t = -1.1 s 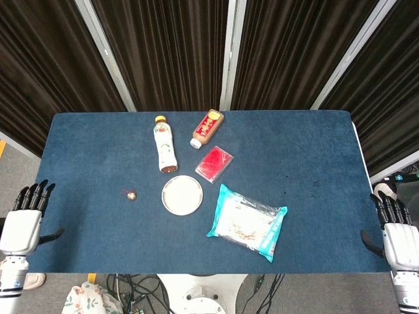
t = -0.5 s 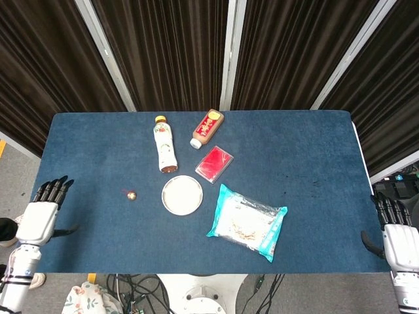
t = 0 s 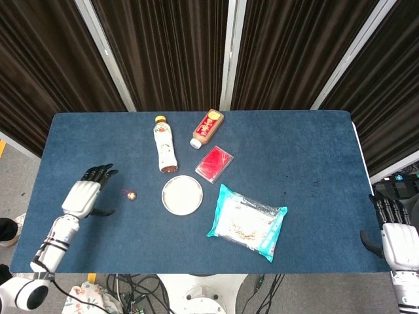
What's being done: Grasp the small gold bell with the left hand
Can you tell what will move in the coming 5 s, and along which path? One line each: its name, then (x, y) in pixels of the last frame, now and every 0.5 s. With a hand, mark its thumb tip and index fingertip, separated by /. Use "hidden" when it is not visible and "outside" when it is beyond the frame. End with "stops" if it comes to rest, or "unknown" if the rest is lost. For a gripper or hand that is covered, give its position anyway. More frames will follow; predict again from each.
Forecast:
left robot hand: (115, 211)/(118, 171) (127, 207)/(130, 179) (130, 201)/(134, 183) (130, 199)/(134, 186) (130, 198)/(133, 188) (131, 197)/(132, 191) (131, 197)/(132, 192) (130, 196)/(131, 192) (131, 195)/(131, 190) (127, 191)/(128, 186) (126, 191)/(126, 187)

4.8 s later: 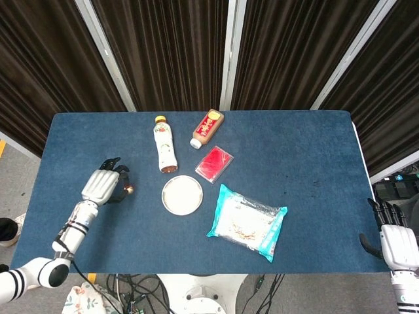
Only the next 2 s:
left robot hand: (126, 190)/(127, 186) (125, 192)/(126, 187) (124, 188)/(125, 183) (127, 193)/(127, 189) (128, 196)/(130, 176)

